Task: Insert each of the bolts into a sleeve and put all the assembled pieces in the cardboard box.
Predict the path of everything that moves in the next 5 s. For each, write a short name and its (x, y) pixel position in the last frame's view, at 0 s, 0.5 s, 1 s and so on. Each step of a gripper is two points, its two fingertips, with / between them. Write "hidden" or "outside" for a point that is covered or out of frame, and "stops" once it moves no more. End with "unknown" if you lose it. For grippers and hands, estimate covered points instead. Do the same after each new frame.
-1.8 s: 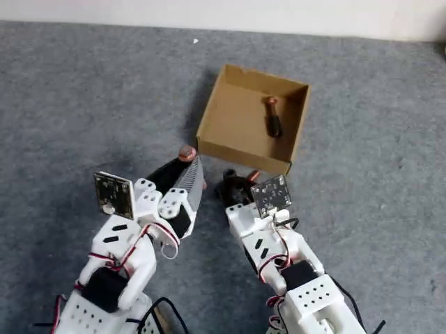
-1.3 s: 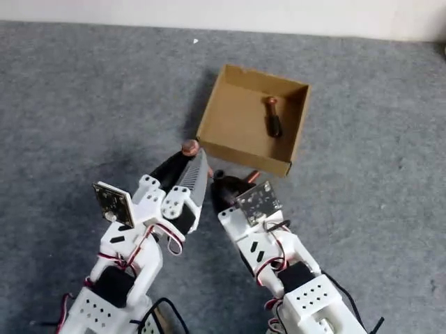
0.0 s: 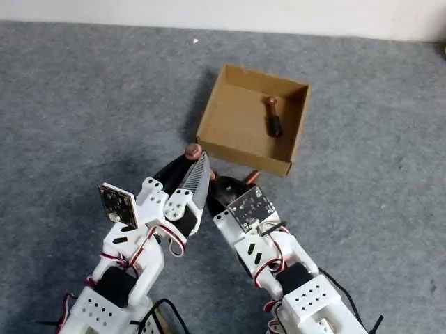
copper bolt: (202, 163) (205, 168) (212, 176) (242, 169) (269, 163) (276, 123) (262, 111) hidden hidden hidden (259, 137)
black sleeve: (215, 182) (215, 185) (211, 182) (240, 175) (269, 168) (276, 128) (262, 114) hidden hidden hidden (259, 135)
left gripper: (191, 154)/(205, 152) (194, 160)/(210, 158) (192, 171)/(222, 178) (179, 180)/(211, 187) (136, 179)/(147, 183) (115, 170)/(119, 172) (109, 167)/(113, 169) stops
right gripper: (209, 184)/(221, 177) (209, 186)/(220, 178) (204, 178)/(218, 162) (232, 173)/(247, 162) (260, 168)/(277, 163) (268, 129)/(284, 126) (256, 115)/(270, 112) (253, 129)/(268, 127) (253, 134)/(272, 131) (232, 171)/(249, 163) (217, 183)/(236, 181)

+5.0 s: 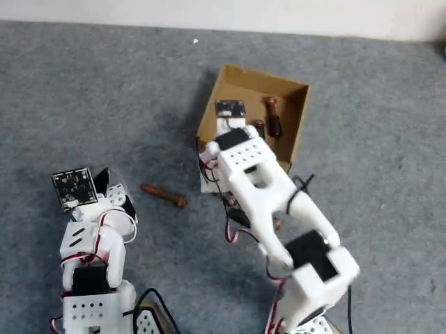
left gripper: (108, 167)/(111, 168) (104, 168)/(108, 169) (102, 168)/(106, 169) (102, 168)/(106, 169) (102, 168)/(106, 169) (104, 172)/(108, 174) (106, 180)/(111, 181) (108, 188)/(114, 189) (110, 190)/(116, 193) (114, 192)/(121, 199) (118, 186)/(128, 202)
right gripper: (217, 183)/(236, 181) (216, 183)/(236, 182) (217, 186)/(238, 185) (220, 189)/(238, 187) (220, 192)/(237, 189) (232, 193)/(247, 190) (249, 194)/(264, 192) (267, 195)/(282, 194) (271, 194)/(286, 194) stops

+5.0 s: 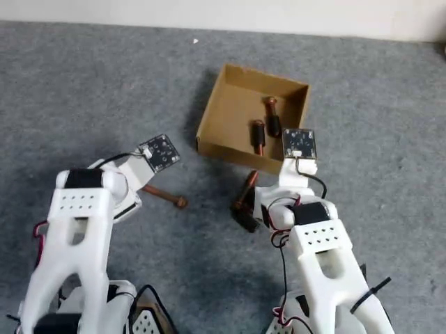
copper bolt: (165, 196) (165, 196) (165, 196) (165, 195) hidden hidden (158, 152) (164, 149) (203, 162) (216, 168) (222, 173)
black sleeve: hidden hidden hidden hidden hidden (273, 186) (268, 186) (242, 185) (225, 182) stops
left gripper: (118, 186)/(128, 202) (139, 180)/(144, 199) (161, 181)/(161, 200) (169, 189)/(167, 199) (162, 178)/(164, 186) (154, 169)/(161, 174) (153, 152)/(165, 152) (153, 143)/(168, 141) (191, 155)/(206, 154) (203, 160)/(220, 162) (210, 175)/(229, 181)
right gripper: (272, 193)/(286, 193) (274, 193)/(288, 193) (275, 193)/(290, 193) (275, 193)/(290, 193) (275, 193)/(290, 193) (269, 190)/(283, 189) (261, 189)/(275, 186) (235, 186)/(250, 182) (216, 183)/(232, 175) stops

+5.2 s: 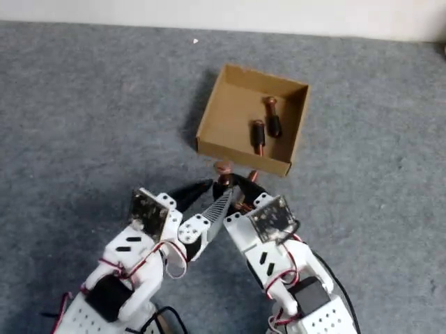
copper bolt: (224, 175) (227, 187) (235, 188) (255, 187) (271, 173) (274, 117) (275, 115) hidden hidden (286, 141) hidden
black sleeve: (224, 184) (226, 189) (234, 190) (254, 191) (270, 177) (273, 120) hidden hidden hidden (287, 136) hidden
left gripper: (213, 181)/(233, 189) (186, 182)/(207, 191) (140, 177)/(145, 179) (131, 180)/(135, 182) (123, 182)/(127, 184) stops
right gripper: (215, 185)/(232, 175) (217, 187)/(233, 177) (224, 186)/(240, 177) (245, 189)/(261, 182) (262, 177)/(278, 173) (266, 121)/(282, 118) (273, 127)/(290, 124) (275, 145)/(294, 143) (263, 178)/(283, 177) (251, 192)/(272, 192) (248, 196)/(269, 194)

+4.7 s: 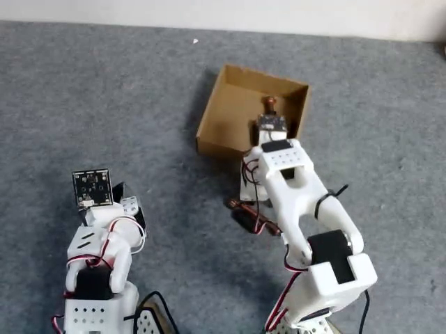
black sleeve: hidden hidden hidden hidden hidden hidden (280, 182) (305, 176) (327, 172) (330, 172) (330, 172)
left gripper: (123, 182)/(127, 184) (123, 182)/(127, 184) (123, 182)/(127, 184) (123, 182)/(127, 184) (123, 182)/(127, 184) (122, 182)/(125, 184) (117, 185)/(122, 187) (135, 185)/(144, 190) (178, 186)/(192, 198) (208, 184)/(224, 197) (228, 181)/(244, 193)
right gripper: (248, 196)/(269, 196) (248, 197)/(268, 193) (249, 199)/(267, 190) (249, 201)/(266, 189) (250, 202)/(263, 192) (257, 196)/(270, 187) (272, 185)/(286, 181) (296, 178)/(313, 180) (316, 173)/(333, 180) (320, 173)/(337, 180) (320, 173)/(337, 180)

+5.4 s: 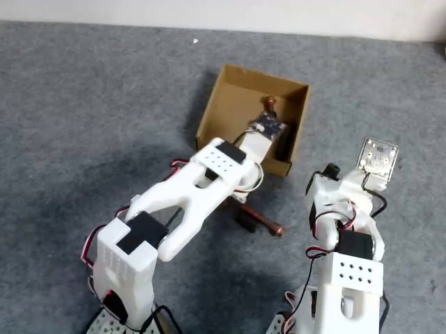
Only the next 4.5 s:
copper bolt: (236, 189) (215, 187) (180, 192) (180, 200) (180, 197) (180, 197) (180, 197) (180, 197) hidden hidden
left gripper: (233, 183)/(242, 189) (211, 180)/(220, 181) (170, 187)/(180, 180) (162, 195)/(182, 181) (154, 188)/(178, 180) (150, 174)/(166, 189) (163, 173)/(168, 194) (177, 178)/(174, 199) (184, 191)/(181, 202) (176, 184)/(176, 193)

